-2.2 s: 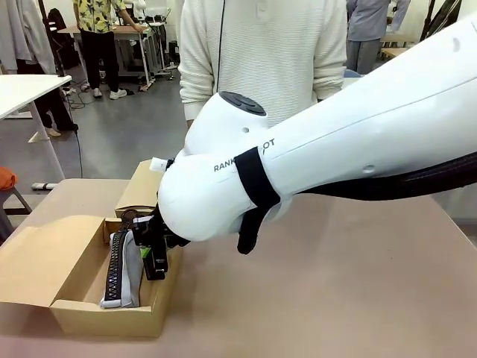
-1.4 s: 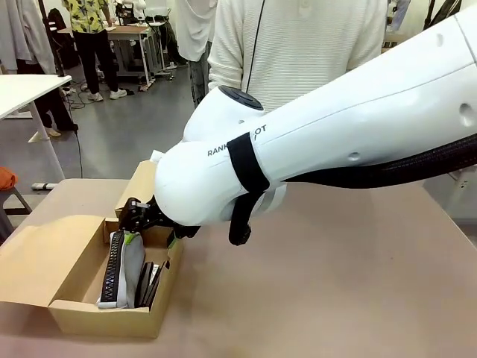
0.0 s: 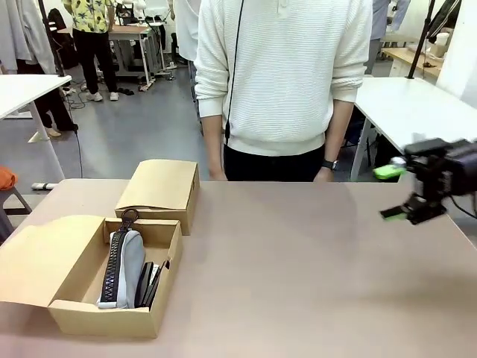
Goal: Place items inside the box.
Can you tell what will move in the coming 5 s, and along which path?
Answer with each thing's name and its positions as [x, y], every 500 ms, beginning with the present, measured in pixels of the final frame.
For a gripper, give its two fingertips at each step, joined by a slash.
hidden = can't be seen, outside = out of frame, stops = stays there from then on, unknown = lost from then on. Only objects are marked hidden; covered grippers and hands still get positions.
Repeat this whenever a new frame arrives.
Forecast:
robot's right gripper: [379, 217]/[374, 177] [420, 232]/[434, 192] [412, 231]/[423, 192] stops

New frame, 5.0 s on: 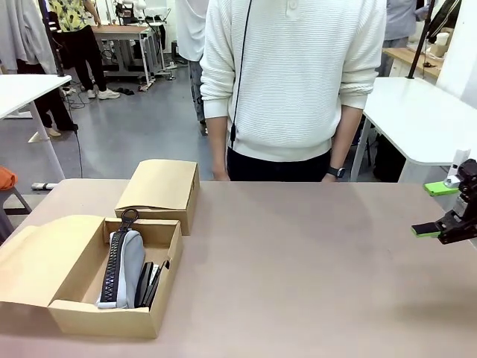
cardboard box with hinged lid: [94, 272] [94, 272] [94, 272] [93, 269] [91, 264] [90, 260] [109, 265] [116, 270] stops
robot's left gripper: outside outside/[3, 226] [9, 252]/[23, 226] [18, 244]/[34, 218] [15, 235]/[32, 208] [24, 236]/[44, 204] [60, 244]/[86, 210] [109, 248]/[127, 216] [123, 267]/[141, 236] [106, 251]/[125, 219] outside/[32, 213]

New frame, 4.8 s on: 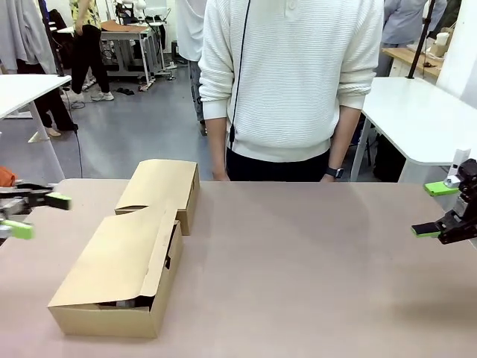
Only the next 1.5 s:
robot's left gripper: [40, 235]/[72, 206] outside/[14, 225] [7, 212]/[31, 237] outside/[24, 230]

